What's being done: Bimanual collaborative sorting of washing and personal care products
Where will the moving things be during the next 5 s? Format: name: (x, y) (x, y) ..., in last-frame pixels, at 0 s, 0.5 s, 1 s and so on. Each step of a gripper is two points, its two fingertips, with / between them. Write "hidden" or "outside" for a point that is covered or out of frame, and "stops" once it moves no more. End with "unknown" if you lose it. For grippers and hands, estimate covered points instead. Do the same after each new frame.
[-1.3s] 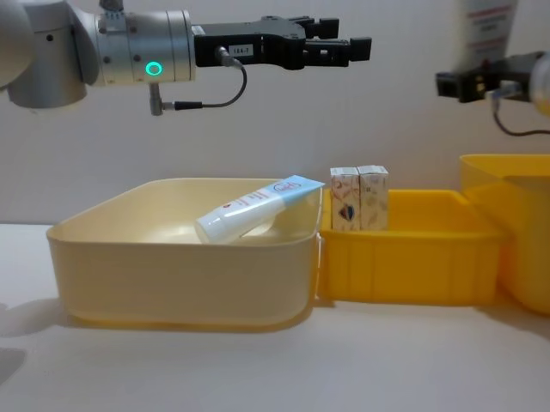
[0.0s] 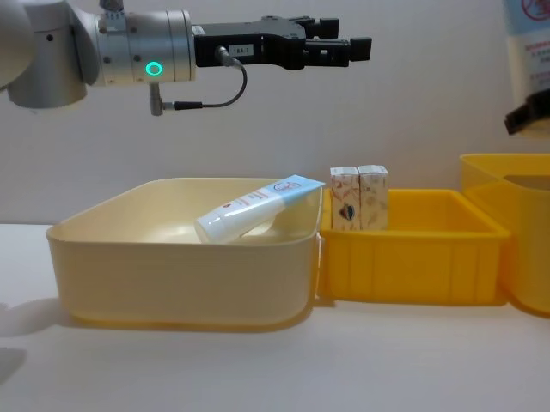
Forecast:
white and blue tube: (539, 56) (522, 121) hidden hidden hidden hidden hidden hidden hidden hidden hidden
right gripper: (510, 125)/(519, 119) (540, 161)/(548, 140) outside outside outside outside outside outside outside outside outside

